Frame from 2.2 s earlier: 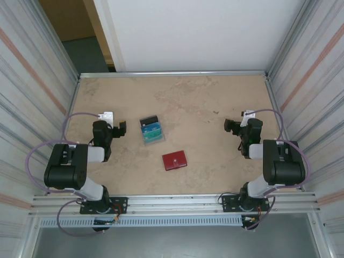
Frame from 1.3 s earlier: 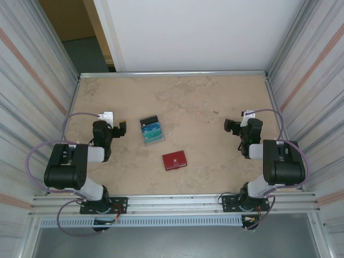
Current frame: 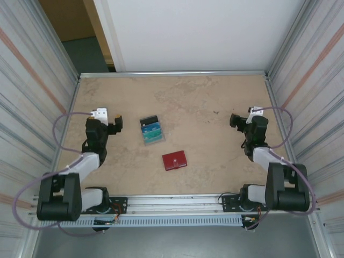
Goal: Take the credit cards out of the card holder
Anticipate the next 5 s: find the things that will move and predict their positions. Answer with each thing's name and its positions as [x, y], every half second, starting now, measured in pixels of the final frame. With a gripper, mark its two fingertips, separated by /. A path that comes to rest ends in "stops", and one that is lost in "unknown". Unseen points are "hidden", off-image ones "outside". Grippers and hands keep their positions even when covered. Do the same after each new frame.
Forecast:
red card holder: [175, 160] [175, 160] [175, 160] [175, 160] [175, 160] [175, 160] [175, 159] [176, 157] [176, 156] [176, 154] [177, 150]
robot's left gripper: [98, 116]/[117, 115] [113, 116]/[132, 118] [147, 127]/[164, 136] [167, 141]/[178, 156] [169, 149]/[177, 165] [169, 151]/[176, 168] [171, 153]/[176, 164] [171, 148]/[177, 156] [164, 142]/[177, 154] [165, 152]/[175, 166] [167, 153]/[174, 163]
robot's right gripper: [237, 113]/[255, 117] [240, 117]/[259, 124] [241, 124]/[259, 134] [242, 127]/[260, 137] [243, 128]/[261, 138] [243, 129]/[261, 139] [238, 130]/[255, 140] [211, 139]/[225, 147] [198, 141]/[211, 149] [200, 140]/[213, 148] [198, 141]/[211, 151]

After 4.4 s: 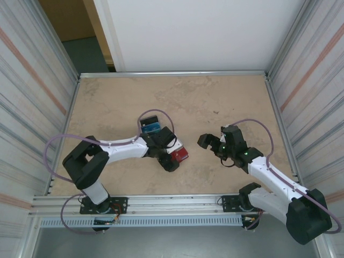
red card holder: [176, 155] [177, 151] [178, 147] [178, 143] [180, 142] [179, 141] [179, 140] [178, 138] [176, 137] [175, 135] [174, 133]
robot's left gripper: [165, 151]/[175, 165] [167, 153]/[174, 163] [170, 154]/[177, 161] [173, 150]/[181, 155] [174, 150]/[182, 154] [166, 133]/[180, 143] [158, 129]/[169, 139] [170, 139]/[174, 148] [174, 142]/[176, 147] [173, 144]/[173, 147] [171, 140]/[171, 142]
robot's right gripper: [200, 140]/[213, 148] [199, 141]/[212, 150] [192, 141]/[204, 150] [183, 139]/[192, 147] [184, 138]/[186, 140] [187, 133]/[188, 133] [183, 128]/[184, 127] [179, 131]/[180, 130] [178, 132]/[179, 131] [178, 133]/[178, 131] [181, 126]/[185, 122]

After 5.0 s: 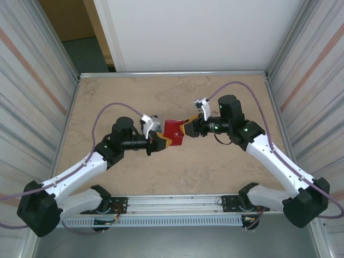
red card holder: [174, 133] [171, 128] [168, 122] [167, 121] [167, 121] [167, 120] [167, 120] [167, 121] [167, 121] [169, 123] [170, 124]
robot's left gripper: [170, 140]/[171, 141] [167, 131]/[168, 132] [167, 129]/[168, 130] [166, 129]/[167, 130] [166, 128]/[167, 129] [166, 128]/[167, 129] [166, 128]/[167, 129] [166, 128]/[167, 129] [166, 128]/[167, 129] [167, 130]/[168, 131] [168, 131]/[169, 132]
robot's right gripper: [181, 126]/[186, 121] [182, 120]/[189, 119] [171, 121]/[178, 120] [166, 119]/[175, 118] [169, 119]/[176, 119] [170, 119]/[175, 119] [171, 119]/[174, 119] [173, 119]/[173, 119] [178, 119]/[178, 119] [183, 119]/[188, 119] [186, 119]/[193, 119]

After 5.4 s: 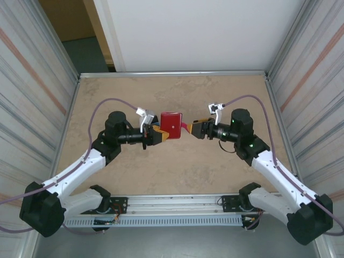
red card holder: [171, 126] [173, 126] [173, 126] [173, 125] [173, 125] [173, 126] [174, 127] [177, 126] [178, 126] [179, 125] [179, 123]
robot's left gripper: [168, 133]/[168, 134] [169, 134]/[169, 135] [169, 133]/[169, 135] [169, 133]/[169, 134] [170, 133]/[170, 135] [170, 134]/[170, 135] [168, 125]/[171, 136] [174, 127]/[180, 140] [175, 124]/[186, 138] [173, 125]/[184, 135] [175, 127]/[182, 134]
robot's right gripper: [188, 124]/[194, 121] [180, 133]/[184, 126] [178, 133]/[183, 126] [184, 125]/[187, 121] [183, 125]/[184, 123] [182, 127]/[184, 124] [183, 127]/[184, 126] [186, 127]/[186, 127] [185, 127]/[186, 127] [187, 127]/[188, 127] [189, 126]/[190, 125]

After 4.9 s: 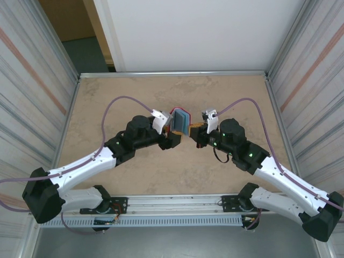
robot's left gripper: [174, 126]/[182, 134] [174, 126]/[178, 129] [174, 126]/[176, 128] [174, 127]/[175, 128] [176, 128]/[176, 128] [178, 129]/[178, 130] [178, 129]/[179, 130] [179, 129]/[180, 129] [179, 129]/[180, 129] [177, 126]/[182, 134] [178, 127]/[183, 136]

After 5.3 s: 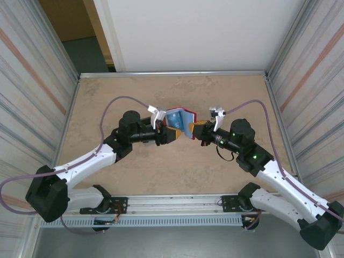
red card holder: [180, 123] [183, 128] [189, 141] [189, 147] [188, 153] [189, 156] stops
robot's left gripper: [178, 128]/[181, 132] [178, 135]/[179, 135] [183, 149]/[185, 150] [184, 154]/[185, 155] [184, 159]/[186, 159] [180, 161]/[185, 161] [176, 162]/[184, 163] [169, 156]/[177, 158] [168, 156]/[173, 157] [171, 158]/[175, 159] [171, 157]/[177, 159]
robot's right gripper: [191, 123]/[191, 123] [194, 125]/[203, 123] [213, 121]/[229, 124] [210, 125]/[228, 129] [207, 126]/[225, 130] [205, 127]/[223, 131] [205, 126]/[223, 131] [200, 132]/[215, 136] [192, 142]/[201, 146] [190, 151]/[195, 153] [190, 151]/[194, 153]

